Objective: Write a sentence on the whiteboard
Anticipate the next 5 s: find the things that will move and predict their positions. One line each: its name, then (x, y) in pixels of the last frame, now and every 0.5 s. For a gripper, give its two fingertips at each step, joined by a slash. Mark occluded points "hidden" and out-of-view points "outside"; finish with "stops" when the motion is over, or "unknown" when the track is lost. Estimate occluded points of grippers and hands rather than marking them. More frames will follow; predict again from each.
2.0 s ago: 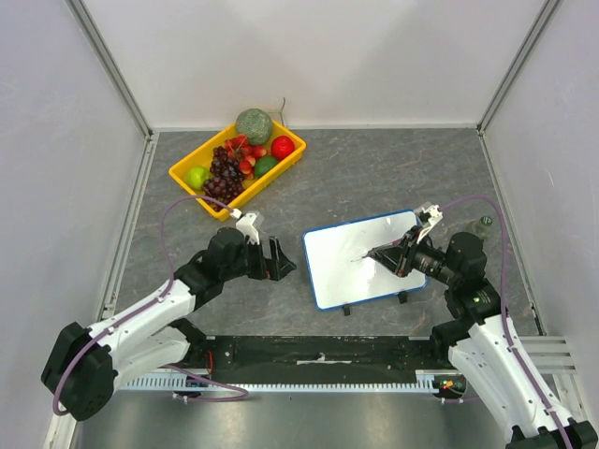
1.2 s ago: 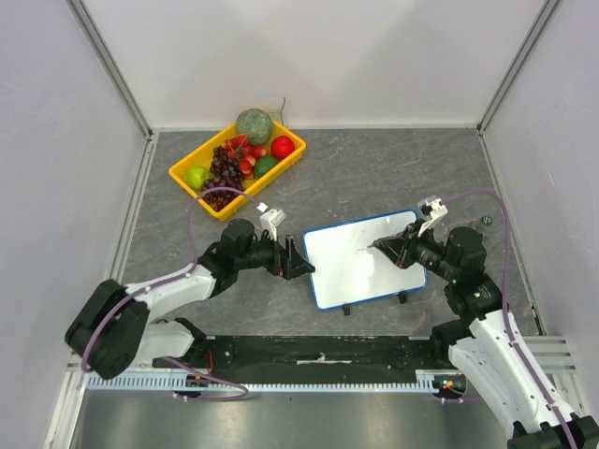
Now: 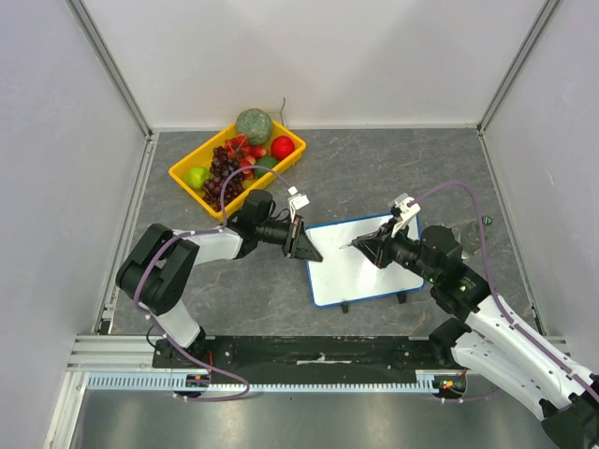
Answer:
marker pen: (364, 240) (359, 237) (356, 236) (353, 236) (354, 233) (353, 231) (352, 229) (351, 229) (350, 233) (354, 237) (353, 238)
robot's right gripper: (355, 240)/(356, 239) (349, 239)/(350, 238) (347, 234)/(349, 233) (343, 236)/(344, 235) (341, 236)/(343, 235) (345, 228)/(347, 227) (347, 228)/(348, 227) (342, 227)/(344, 226) (342, 232)/(343, 231) (346, 235)/(348, 234) (345, 238)/(346, 238)

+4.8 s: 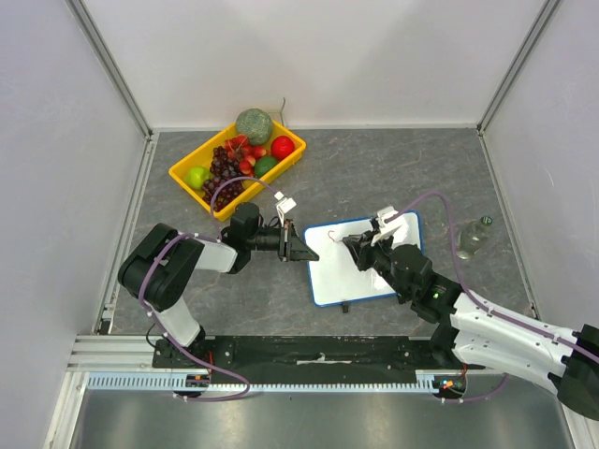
marker pen: (355, 238) (350, 239) (354, 235) (356, 232) (358, 232) (362, 231) (362, 229) (358, 226) (360, 229) (361, 233) (363, 236)
robot's right gripper: (347, 237)/(348, 236) (342, 238)/(343, 237) (345, 234)/(347, 233) (351, 231)/(352, 230) (348, 231)/(350, 230) (356, 228)/(358, 228) (355, 225)/(356, 224) (350, 223)/(351, 223) (353, 227)/(354, 226) (354, 233)/(355, 232) (355, 237)/(356, 236)

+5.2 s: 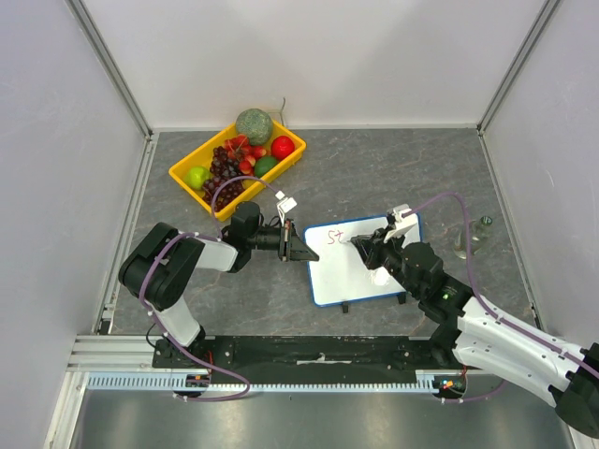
marker pen: (363, 238) (365, 232) (365, 227) (366, 229) (368, 231) (368, 235) (368, 232) stops
robot's right gripper: (355, 237)/(357, 236) (358, 230)/(359, 230) (358, 226)/(360, 226) (358, 226)/(360, 226) (361, 231)/(363, 230) (361, 236)/(362, 235) (362, 230)/(364, 229) stops

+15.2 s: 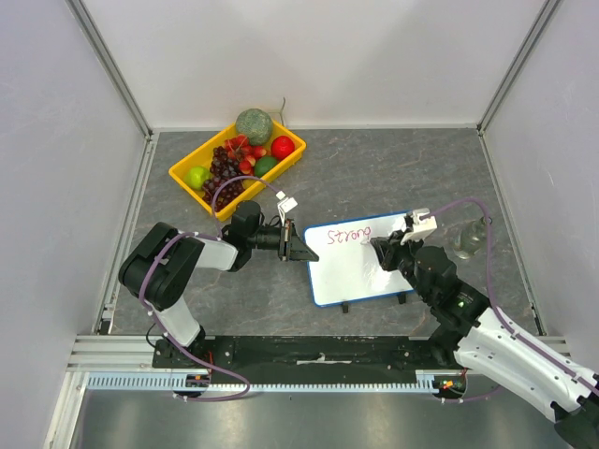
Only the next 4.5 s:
marker pen: (381, 239) (383, 232) (386, 225) (397, 218) (402, 221) (398, 226) (399, 221) stops
robot's right gripper: (375, 238)/(376, 238) (373, 231)/(374, 230) (377, 225)/(378, 225) (387, 216)/(388, 215) (395, 221)/(396, 220) (390, 228)/(391, 228) (394, 220)/(396, 220) stops

